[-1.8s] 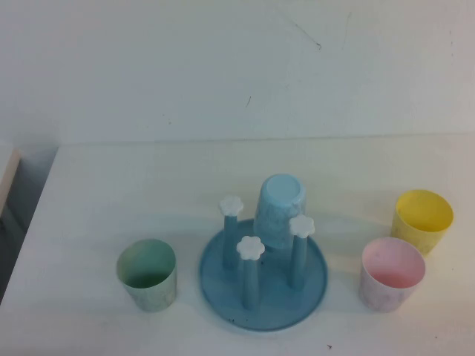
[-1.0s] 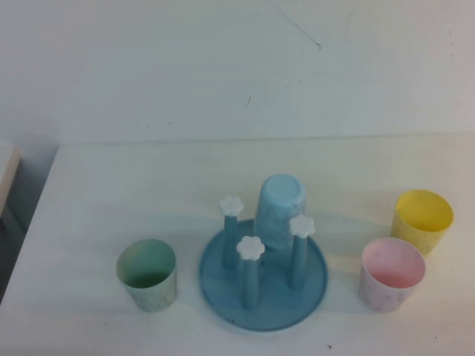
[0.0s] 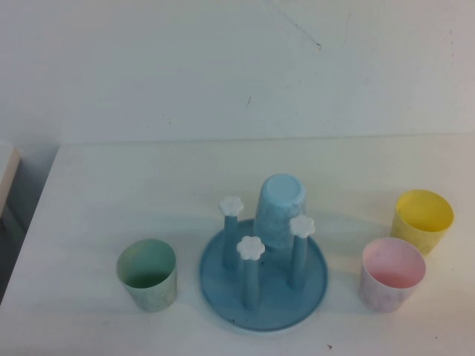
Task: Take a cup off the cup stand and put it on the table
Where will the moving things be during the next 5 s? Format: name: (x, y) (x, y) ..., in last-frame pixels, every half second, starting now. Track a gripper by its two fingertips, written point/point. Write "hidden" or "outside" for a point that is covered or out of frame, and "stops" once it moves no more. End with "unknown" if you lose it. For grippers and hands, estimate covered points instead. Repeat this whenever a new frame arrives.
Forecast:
light blue cup: (280, 211) (280, 211) (280, 211) (280, 211) (280, 211) (280, 211) (280, 211) (280, 211) (282, 201) (288, 170) (332, 141)
robot's right gripper: outside outside outside (472, 181)/(472, 181) (335, 160)/(335, 160) (277, 187)/(298, 156) (270, 197)/(294, 167) (266, 210)/(290, 182) (268, 217)/(290, 191) (274, 174)/(298, 145) (291, 100)/(322, 66)

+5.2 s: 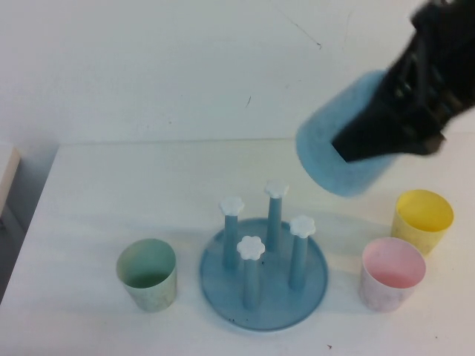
light blue cup: (353, 133) (401, 271) (388, 216) (389, 199) (388, 196) (388, 204) (388, 207) (388, 210) (388, 199) (392, 170) (380, 171)
robot's left gripper: outside outside outside outside outside (10, 351)/(10, 351) (27, 336)/(27, 336) outside (145, 292)/(145, 292) (158, 213)/(160, 214) (264, 211)/(283, 248)
robot's right gripper: (343, 149)/(370, 113) (395, 261)/(409, 256) (388, 190)/(393, 216) (391, 162)/(391, 204) (392, 160)/(391, 204) (390, 172)/(392, 214) (389, 174)/(392, 214) (389, 180)/(392, 216) (390, 172)/(392, 210) (398, 134)/(392, 179) (389, 138)/(384, 181)

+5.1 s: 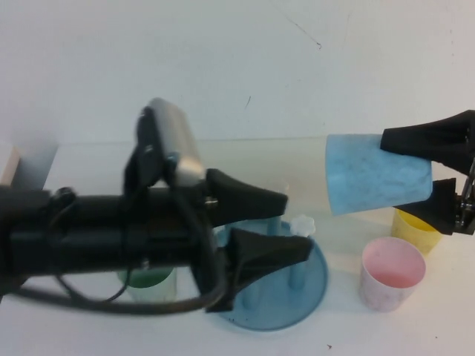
light blue cup: (377, 174) (374, 175) (376, 168) (379, 156) (380, 155) (380, 155) (382, 159) (374, 187) (315, 269) (245, 302) (188, 328)
robot's left gripper: (289, 210)/(308, 247) (329, 196)/(345, 222) (373, 182)/(391, 211) (391, 196)/(394, 200) (391, 196)/(393, 200) (389, 196)/(392, 200) (391, 197)/(393, 200) (394, 219)/(395, 221) (311, 302)/(312, 304) (208, 346)/(209, 348) (195, 355)/outside
robot's right gripper: (382, 142)/(377, 185) (378, 145)/(374, 185) (379, 144)/(374, 182) (381, 137)/(376, 168) (381, 138)/(376, 166) (381, 140)/(377, 162) (378, 148)/(377, 165) (378, 137)/(378, 154) (379, 134)/(378, 152) (376, 147)/(377, 161) (372, 177)/(376, 185)

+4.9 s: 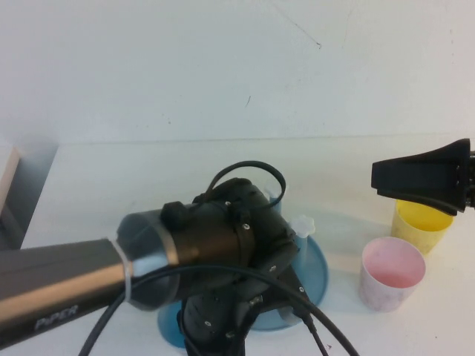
light blue cup: (189, 329) (181, 326) (175, 325) stops
blue cup stand with four pegs: (263, 264) (269, 263) (273, 263) stops
robot's left gripper: (199, 355)/outside (183, 350)/(183, 351) (179, 353)/outside (191, 323)/(204, 348) (203, 292)/(205, 295) (40, 286)/(40, 286) (62, 346)/(62, 346) outside outside stops
robot's right gripper: (372, 174)/(376, 183) (372, 180)/(377, 187) (372, 181)/(377, 188) (372, 181)/(377, 188) (390, 166)/(391, 164) outside outside outside outside outside outside

